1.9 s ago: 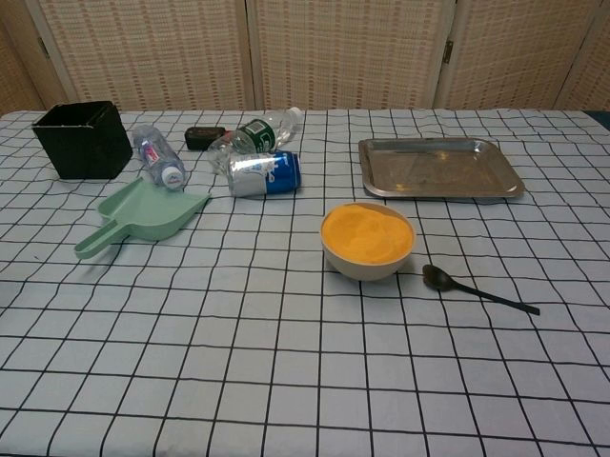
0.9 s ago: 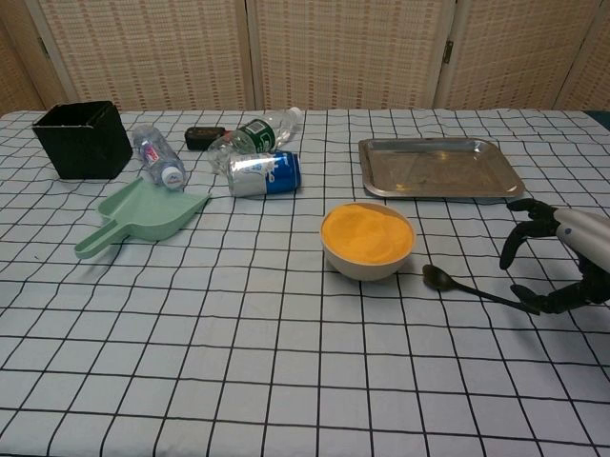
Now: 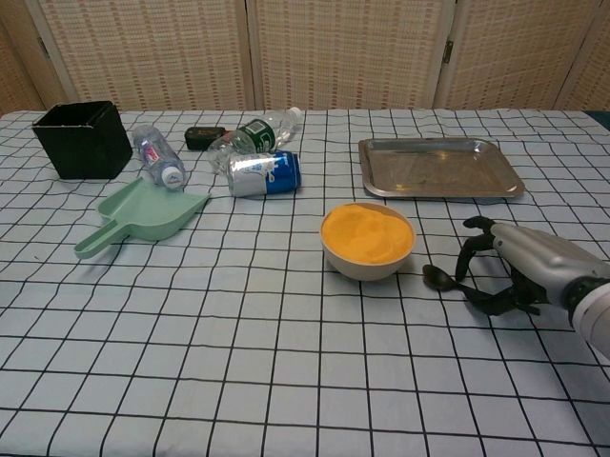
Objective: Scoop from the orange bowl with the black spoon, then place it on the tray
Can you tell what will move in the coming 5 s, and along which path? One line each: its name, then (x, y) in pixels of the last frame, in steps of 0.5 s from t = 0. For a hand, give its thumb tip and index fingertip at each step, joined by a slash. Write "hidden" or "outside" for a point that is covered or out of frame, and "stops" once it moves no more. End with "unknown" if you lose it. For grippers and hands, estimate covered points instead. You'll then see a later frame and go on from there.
black spoon: (474, 291) (473, 292) (477, 280) (500, 240) (448, 208) (409, 213) (398, 224) (392, 229) stops
five-fingered robot hand: (465, 291)/(458, 279) (459, 290)/(454, 284) (465, 280)/(460, 279) (489, 232)/(479, 237) (435, 200)/(427, 206) (401, 200)/(393, 203) (426, 193)/(410, 182) (455, 202)/(438, 190) (474, 218)/(461, 214) (464, 220)/(453, 218) (451, 219)/(439, 218)

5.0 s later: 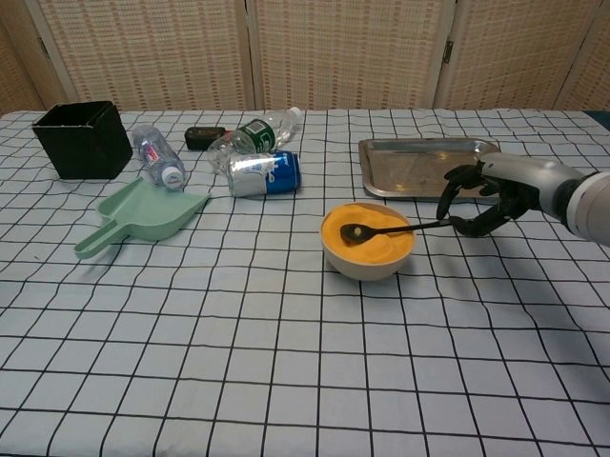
black spoon: (392, 230) (392, 230) (394, 232) (394, 235) (402, 244) stops
five-fingered robot hand: (451, 219)/(439, 218) (446, 221)/(435, 220) (447, 226)/(437, 226) (446, 229)/(437, 231) (450, 227)/(443, 229) (457, 216)/(437, 200) (479, 245)/(465, 227) (479, 251)/(469, 232) (466, 246)/(458, 229) (460, 246)/(456, 234) (456, 246)/(456, 239)

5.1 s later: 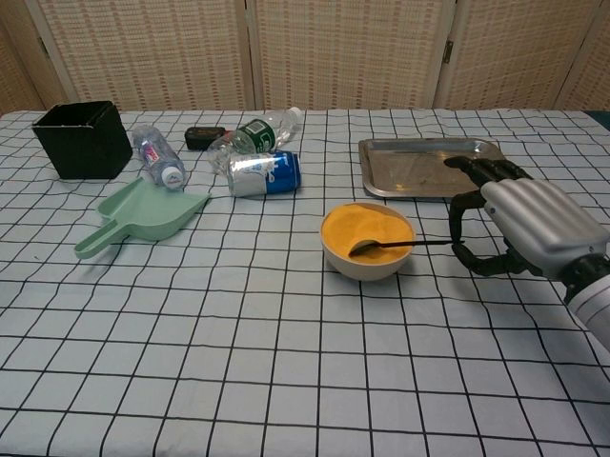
black spoon: (401, 245) (401, 228) (400, 203) (393, 193) (380, 211) (387, 226) (390, 204) (383, 212) (388, 223) (399, 216) (408, 215)
five-fingered robot hand: (456, 246)/(456, 240) (456, 226)/(456, 221) (455, 197)/(454, 191) (444, 184)/(442, 177) (432, 203)/(430, 197) (442, 220)/(440, 214) (444, 196)/(442, 189) (434, 202)/(432, 196) (443, 217)/(440, 210) (455, 203)/(452, 196) (465, 201)/(463, 194)

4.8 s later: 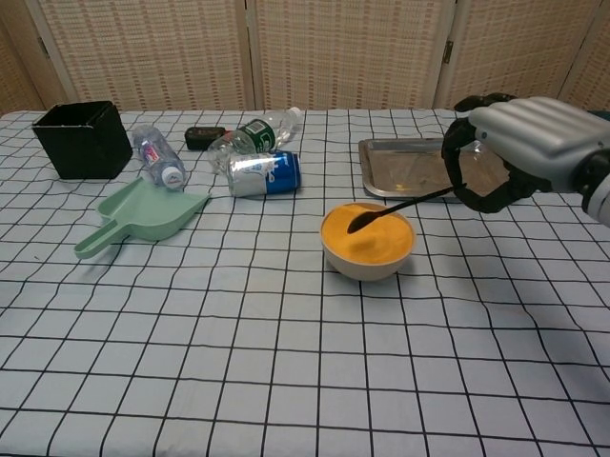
black spoon: (402, 206) (417, 229) (401, 227) (392, 203) (417, 218) (419, 228) (414, 226) (402, 206) (411, 190) (428, 170) (461, 141)
five-fingered robot hand: (459, 191)/(457, 185) (475, 214)/(472, 208) (455, 217)/(452, 210) (446, 198)/(444, 191) (476, 210)/(474, 204) (474, 221)/(472, 214) (466, 221)/(464, 214) (455, 203)/(453, 196) (466, 194)/(465, 187) (482, 178)/(482, 172) (513, 146)/(513, 139)

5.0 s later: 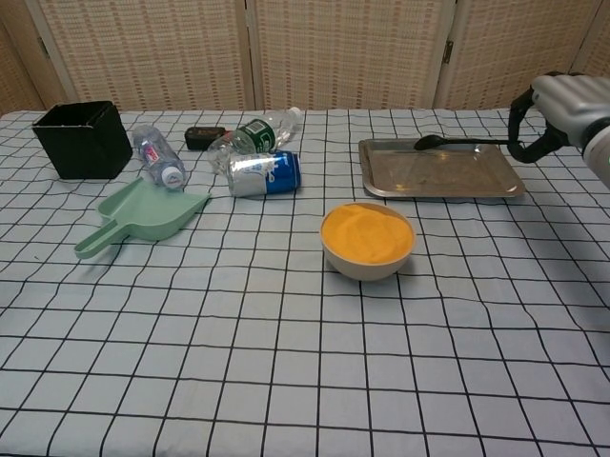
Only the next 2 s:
black spoon: (461, 141) (448, 153) (430, 177) stops
five-fingered robot hand: (513, 146)/(513, 139) (492, 160)/(492, 154) (496, 151)/(501, 119) (492, 146)/(488, 70) outside

